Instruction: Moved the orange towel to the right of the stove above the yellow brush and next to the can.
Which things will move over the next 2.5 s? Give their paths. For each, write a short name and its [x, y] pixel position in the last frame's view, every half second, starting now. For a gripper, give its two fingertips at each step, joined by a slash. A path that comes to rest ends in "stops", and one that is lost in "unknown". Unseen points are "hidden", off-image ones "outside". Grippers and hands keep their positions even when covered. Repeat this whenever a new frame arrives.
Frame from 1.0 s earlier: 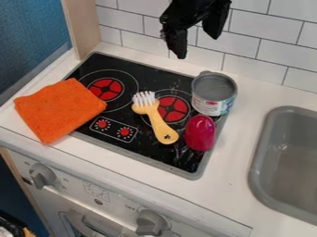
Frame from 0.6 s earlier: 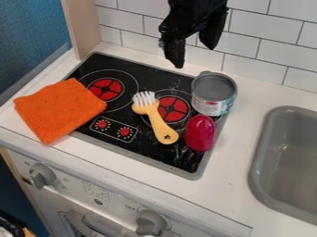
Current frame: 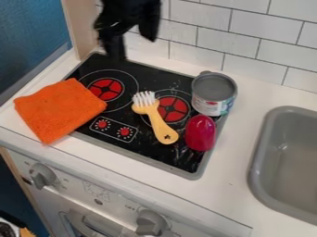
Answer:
orange towel: [59, 109] [59, 109] [59, 109] [85, 99] [111, 90] [137, 80]
black robot gripper: [119, 62]/[152, 42] [65, 87]/[91, 66] [38, 116]/[63, 94] [64, 107]/[88, 87] [91, 98]/[114, 80] [118, 89]/[139, 74]

